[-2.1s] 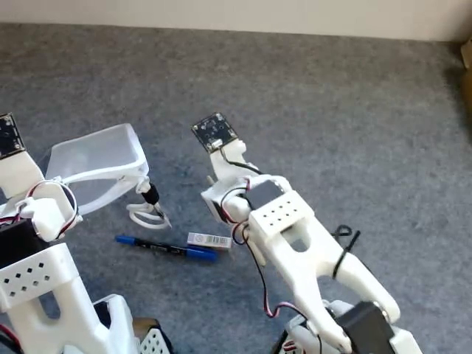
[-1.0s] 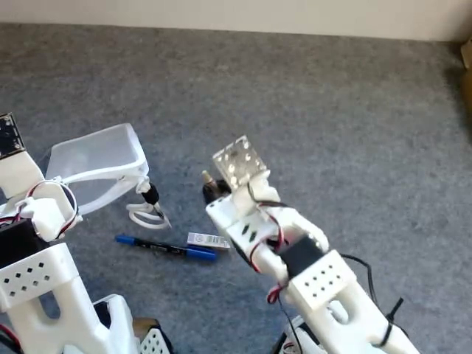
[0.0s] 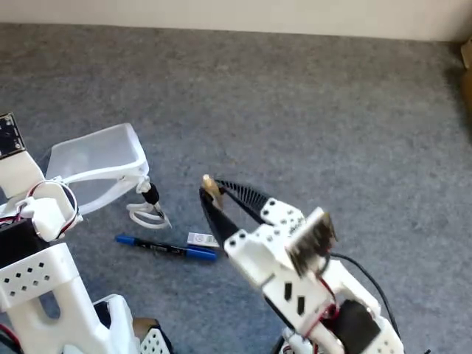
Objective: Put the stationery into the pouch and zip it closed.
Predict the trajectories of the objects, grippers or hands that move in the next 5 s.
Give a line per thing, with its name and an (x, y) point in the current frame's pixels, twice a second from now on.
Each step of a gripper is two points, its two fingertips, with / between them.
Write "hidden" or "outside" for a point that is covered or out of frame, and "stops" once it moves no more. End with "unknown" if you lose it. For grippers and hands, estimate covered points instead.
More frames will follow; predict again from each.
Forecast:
translucent white zipper pouch: (96, 168) (119, 166) (138, 166) (140, 167) (140, 167) (140, 167) (140, 167) (139, 167) (138, 167) (137, 167) (131, 168)
beige pen with gold end: (217, 199) (201, 212) (179, 214) (159, 202) (132, 183) (125, 181) (118, 178) (119, 176) (130, 176) (134, 174) (126, 171)
left gripper: (52, 184)/(58, 183) (71, 177)/(77, 176) (88, 172)/(94, 171) (91, 173)/(97, 172) (91, 173)/(97, 173) (91, 173)/(97, 173) (91, 173)/(97, 173) (90, 174)/(96, 173) (88, 174)/(94, 173) (88, 174)/(94, 173) (80, 175)/(86, 175)
right gripper: (201, 188)/(215, 179) (185, 208)/(197, 197) (170, 216)/(180, 202) (154, 205)/(164, 190) (117, 183)/(127, 170) (105, 182)/(116, 167) (93, 181)/(104, 165) (91, 180)/(102, 164) (104, 181)/(117, 161) (116, 187)/(135, 157) (141, 208)/(153, 185)

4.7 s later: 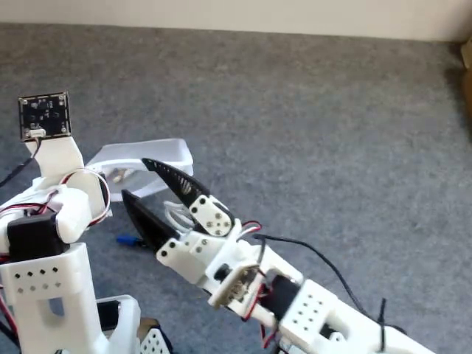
translucent white zipper pouch: (137, 167) (126, 169) (113, 166) (112, 165) (111, 164) (84, 168) (84, 168) (84, 168) (88, 167) (108, 167) (125, 169)
beige pen with gold end: (131, 170) (122, 172) (111, 169) (111, 168) (110, 167) (81, 171) (81, 171) (81, 171) (85, 170) (102, 170) (117, 171)
left gripper: (88, 174)/(94, 173) (75, 176)/(81, 176) (60, 179)/(66, 178) (61, 180)/(67, 178) (60, 180)/(66, 178) (41, 186)/(47, 184) (41, 186)/(47, 184) (41, 186)/(47, 184) (47, 184)/(53, 182) (64, 179)/(70, 178) (77, 176)/(83, 175)
right gripper: (122, 190)/(142, 159) (153, 220)/(161, 201) (174, 252)/(180, 232) (185, 255)/(192, 234) (191, 254)/(199, 234) (192, 251)/(201, 232) (195, 246)/(201, 232) (196, 245)/(201, 232) (199, 230)/(207, 218) (199, 215)/(209, 202) (199, 201)/(212, 188)

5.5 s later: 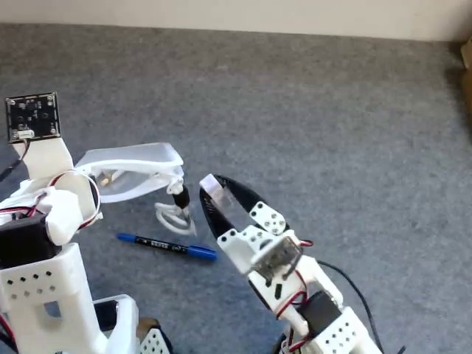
white eraser with barcode sleeve: (218, 194) (192, 215) (172, 229) (157, 218) (130, 199) (124, 182) (125, 184) (132, 186) (134, 190) (139, 187) hidden
right gripper: (201, 188)/(215, 175) (173, 212)/(185, 195) (153, 230)/(165, 211) (138, 218)/(150, 199) (111, 199)/(122, 181) (104, 181)/(116, 163) (104, 181)/(116, 165) (112, 184)/(123, 167) (115, 190)/(126, 171) (121, 193)/(137, 165) (126, 194)/(142, 166)

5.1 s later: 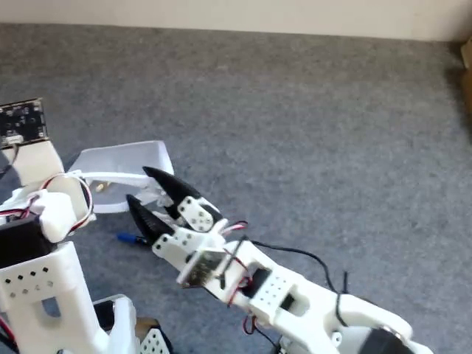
translucent white zipper pouch: (120, 176) (104, 176) (91, 177) (78, 179) (71, 181) stops
beige pen with gold end: (114, 178) (100, 179) (86, 182) (72, 185) (64, 187) stops
blue and black marker: (167, 246) (167, 246) hidden hidden hidden (184, 257) (214, 266) (222, 265) stops
left gripper: (70, 179)/(76, 178) (53, 184)/(59, 181) (41, 188)/(46, 185) (29, 192)/(35, 189) (23, 194)/(28, 191) stops
right gripper: (127, 195)/(143, 167) (135, 241)/(144, 212) (144, 252)/(151, 225) (152, 254)/(158, 231) (162, 257)/(166, 239) (171, 260)/(175, 249) (198, 268)/(201, 258) (205, 267)/(209, 256) (202, 266)/(206, 252) (194, 266)/(199, 248) (192, 262)/(197, 249)

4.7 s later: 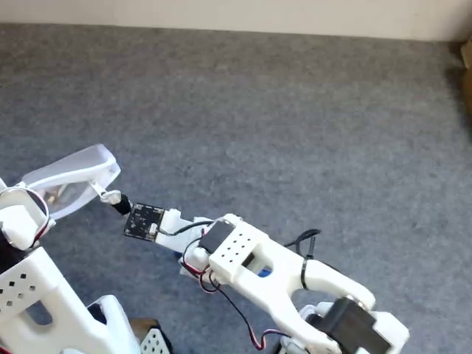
translucent white zipper pouch: (71, 181) (71, 181) (73, 180) (122, 170) (151, 170) (151, 167) (152, 170) stops
beige pen with gold end: (64, 187) (64, 187) (67, 185) (117, 173) (145, 176) (145, 175) (145, 176) hidden hidden (145, 177) (145, 177)
white eraser with barcode sleeve: (63, 190) (63, 190) (65, 188) (107, 171) (135, 172) (135, 170) (134, 172) hidden hidden (136, 172) (135, 173)
blue and black marker: (223, 264) (223, 260) (229, 268) (225, 231) (225, 211) (223, 193) (193, 196) (163, 186) (144, 179) (138, 168) (147, 150)
left gripper: (23, 195)/(28, 192) (24, 196)/(29, 193) (29, 193)/(34, 190) (74, 173)/(80, 173) (100, 163)/(106, 163) stops
right gripper: (190, 265)/(196, 247) (193, 260)/(197, 250) (192, 263)/(196, 254) (191, 213)/(199, 204) (202, 206)/(212, 193) (204, 190)/(216, 176) (174, 198)/(184, 181) (144, 188)/(154, 171) (119, 178)/(130, 162) (110, 165)/(122, 149) (125, 143)/(139, 129)

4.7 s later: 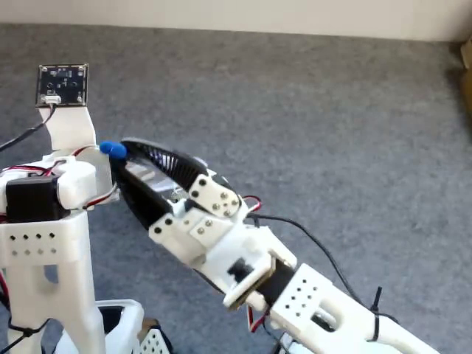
blue and black marker: (138, 161) (153, 142) (159, 161) (153, 177) (139, 205) (148, 197) (155, 186) (156, 178) stops
right gripper: (110, 156)/(122, 140) (136, 134)/(151, 122) (142, 155)/(157, 144) (141, 176)/(155, 165) (133, 217)/(140, 206) (141, 207)/(149, 196) (148, 208)/(161, 188) (148, 223)/(162, 198) (159, 224)/(167, 210) (172, 217)/(185, 196) (179, 214)/(196, 189)

